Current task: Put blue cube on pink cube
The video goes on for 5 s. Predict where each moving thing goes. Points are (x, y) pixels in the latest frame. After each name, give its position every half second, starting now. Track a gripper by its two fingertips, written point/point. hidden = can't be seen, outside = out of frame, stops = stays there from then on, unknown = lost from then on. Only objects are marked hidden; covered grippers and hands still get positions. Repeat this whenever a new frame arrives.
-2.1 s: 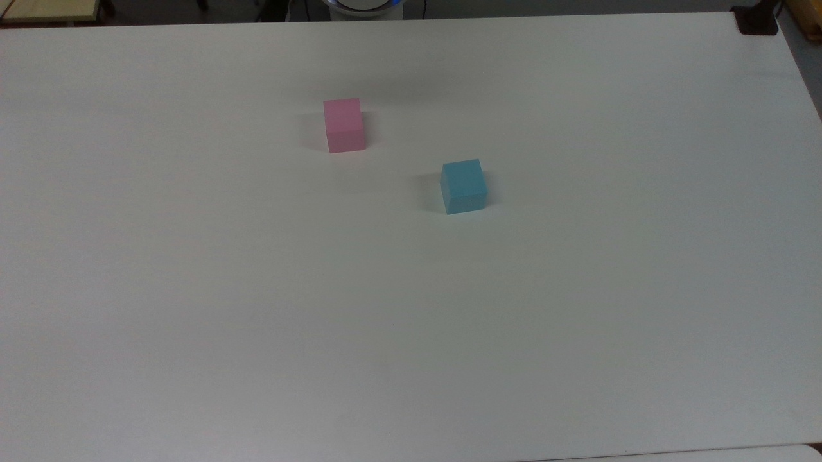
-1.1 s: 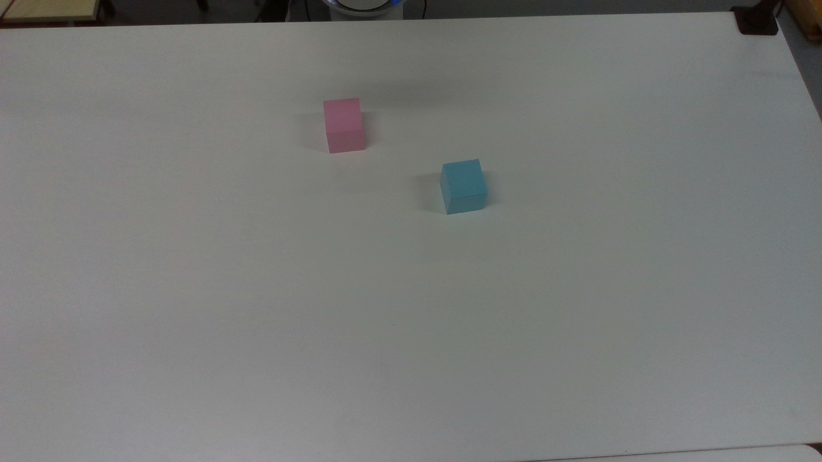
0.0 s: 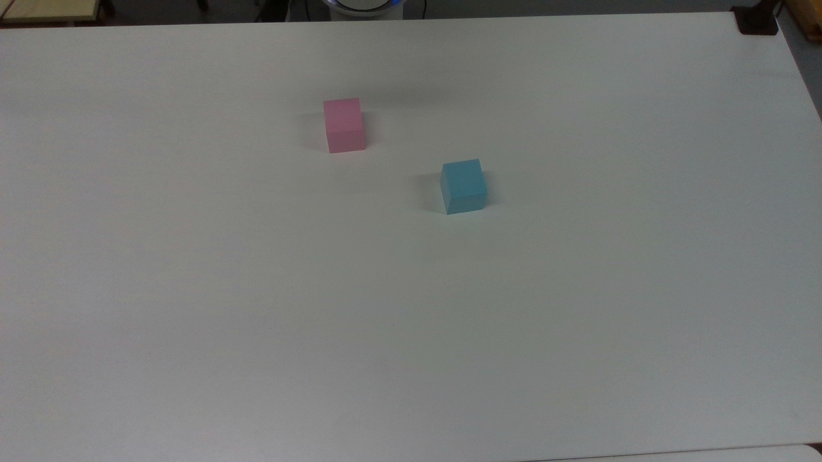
gripper: outside outside outside outside outside (278, 59)/(350, 51) (364, 113)/(430, 106) (410, 143)/(470, 138) (429, 158)/(485, 156) (430, 167)/(484, 167) (436, 173)/(481, 173)

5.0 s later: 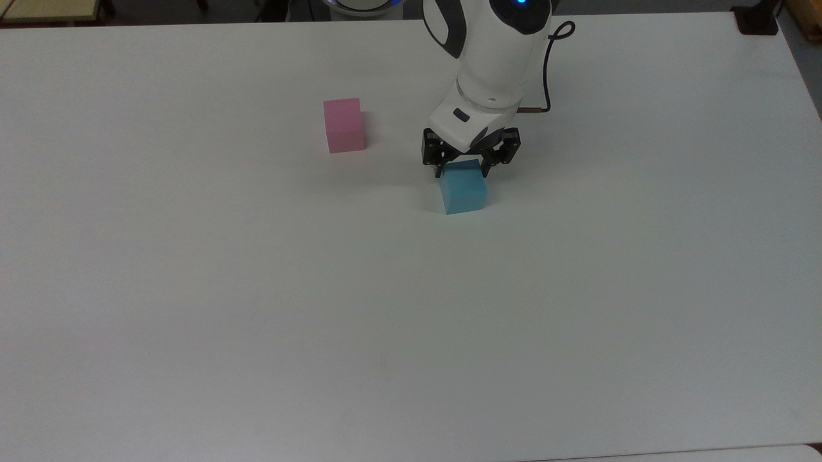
blue cube: (464, 186) (468, 186) (443, 164) (384, 113) (352, 81) (356, 93) (351, 100) (341, 102) stops
gripper: (438, 174)/(482, 174) (454, 177)/(486, 177) (432, 152)/(463, 155) (356, 86)/(391, 93) (335, 57)/(369, 64) (342, 73)/(373, 78) (333, 85)/(362, 88) (322, 85)/(351, 88) (322, 84)/(352, 88) (321, 82)/(357, 86) (307, 68)/(362, 75)

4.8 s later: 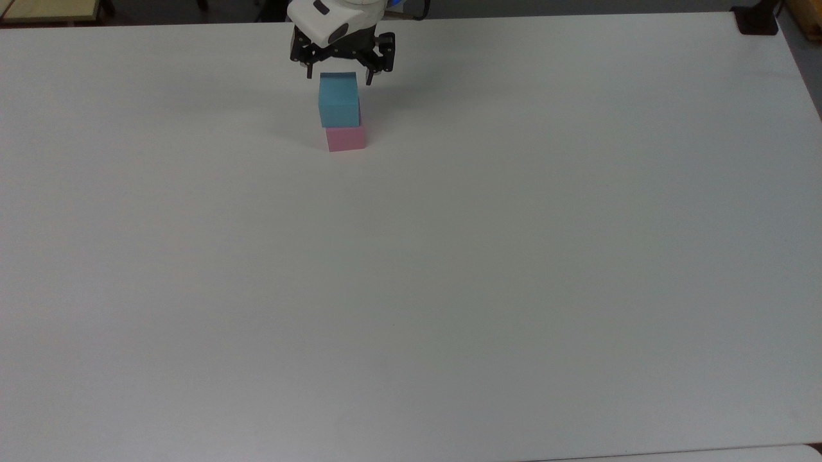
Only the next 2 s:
gripper: (310, 73)/(364, 79) (282, 42)/(344, 55) outside (230, 6)/(304, 17) (230, 17)/(305, 28)

